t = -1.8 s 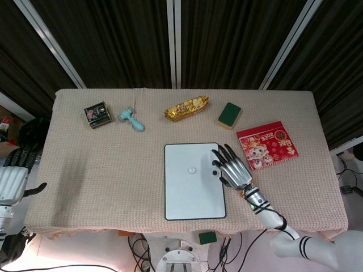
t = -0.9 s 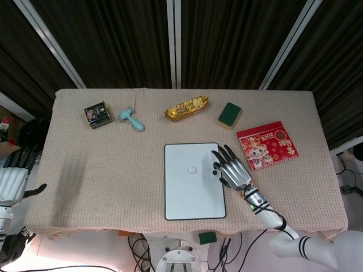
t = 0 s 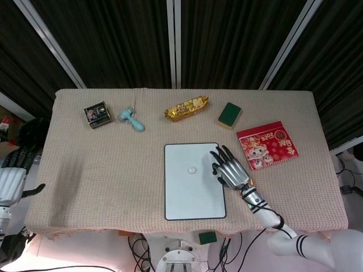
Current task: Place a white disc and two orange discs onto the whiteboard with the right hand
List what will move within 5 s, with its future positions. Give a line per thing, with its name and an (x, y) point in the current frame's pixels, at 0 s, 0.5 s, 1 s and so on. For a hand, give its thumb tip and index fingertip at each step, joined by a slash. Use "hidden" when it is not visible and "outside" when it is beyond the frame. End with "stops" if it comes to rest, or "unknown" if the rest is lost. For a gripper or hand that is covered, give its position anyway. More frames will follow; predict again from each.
right robot hand: (218, 178)/(214, 169) (218, 177)/(214, 169) (217, 177)/(214, 169) (215, 176)/(213, 169) (215, 174)/(213, 168) (217, 176)/(215, 170) (218, 178)/(216, 172) (217, 178)/(213, 170) (214, 178)/(206, 159) (215, 178)/(204, 155) (214, 178)/(207, 164)

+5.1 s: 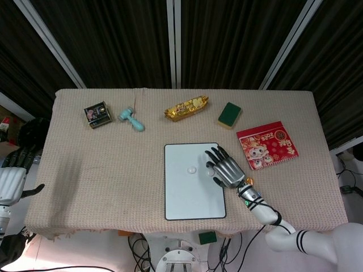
white disc: (210, 173) (210, 173) (208, 172) (202, 171) (200, 170) stops
left robot hand: (44, 185)/(35, 145) (43, 185)/(35, 145) (43, 185)/(35, 145) (43, 185)/(34, 145) (42, 185)/(33, 145) (42, 185)/(33, 145) (42, 185)/(33, 145) (42, 185)/(33, 146) (44, 186)/(36, 146) (47, 187)/(42, 150) (44, 187)/(38, 149)
right robot hand: (214, 178)/(207, 166) (213, 177)/(208, 167) (210, 176)/(206, 166) (205, 174)/(201, 166) (203, 174)/(198, 165) (203, 173)/(198, 165) (202, 173)/(197, 165) (203, 173)/(192, 154) (222, 174)/(210, 152) (255, 183)/(245, 164) (256, 186)/(249, 171)

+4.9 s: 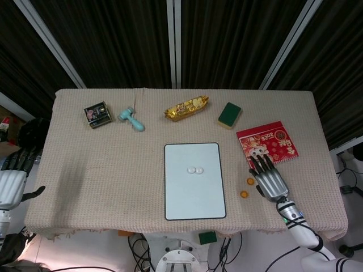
orange disc: (250, 181) (250, 181) (248, 180) (223, 181) (198, 183) (192, 183) stops
left robot hand: (44, 187)/(39, 149) (44, 187)/(38, 149) (44, 187)/(37, 148) (44, 187)/(36, 148) (42, 186)/(34, 147) (41, 186)/(32, 147) (43, 187)/(35, 148) stops
right robot hand: (257, 186)/(250, 171) (253, 186)/(248, 175) (249, 185)/(246, 175) (225, 185)/(219, 176) (201, 186)/(193, 177) (196, 186)/(182, 172) (218, 189)/(206, 174) (240, 193)/(231, 179) (250, 199)/(242, 185) (246, 199)/(240, 188) (245, 198)/(240, 189)

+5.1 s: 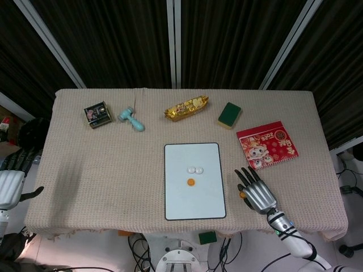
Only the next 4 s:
orange disc: (243, 194) (220, 187) (203, 183) (201, 183) stops
right robot hand: (244, 198)/(240, 189) (222, 191)/(216, 181) (205, 187)/(198, 176) (203, 186)/(195, 176) (201, 185)/(193, 176) (201, 186)/(192, 176) (200, 186)/(191, 177) (201, 187)/(191, 176) (202, 188)/(190, 173)

